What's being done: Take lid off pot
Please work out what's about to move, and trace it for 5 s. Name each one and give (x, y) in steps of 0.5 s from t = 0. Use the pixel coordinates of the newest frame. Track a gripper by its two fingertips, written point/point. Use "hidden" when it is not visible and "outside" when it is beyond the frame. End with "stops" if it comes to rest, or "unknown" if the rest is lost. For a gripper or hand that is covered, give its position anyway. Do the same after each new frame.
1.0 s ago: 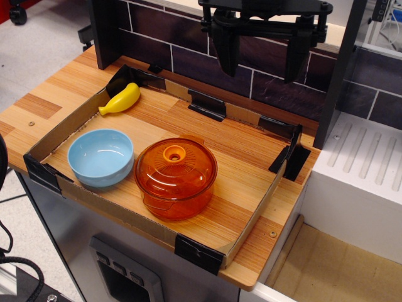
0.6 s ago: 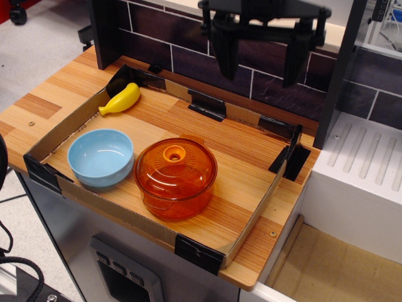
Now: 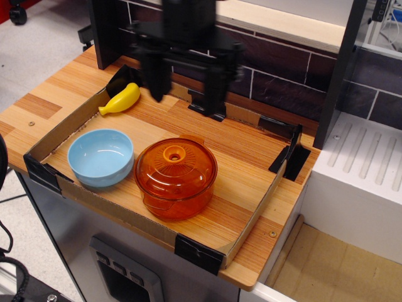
transparent orange pot lid: (176, 168) (176, 168) (176, 168) (176, 168) (175, 165) (183, 150) (200, 96) (181, 91) (158, 102) (164, 124) (165, 129)
black robot gripper: (158, 101)/(210, 115) (136, 116)/(183, 132) (141, 142)/(185, 160) (147, 157)/(186, 174) (156, 159)/(177, 168) (163, 144)/(186, 152) (180, 87)/(203, 91) (163, 84)/(186, 87) (142, 96)/(162, 99) (146, 115)/(171, 121) (143, 112)/(182, 121)

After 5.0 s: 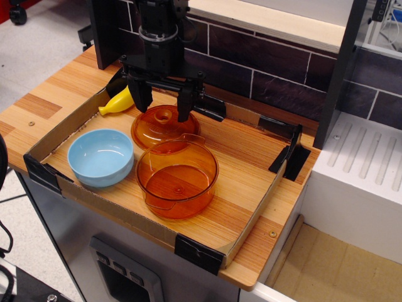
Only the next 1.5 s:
black robot gripper: (143, 112)/(182, 121) (146, 88)/(187, 97) (150, 66)/(193, 74) (150, 66)/(193, 74)

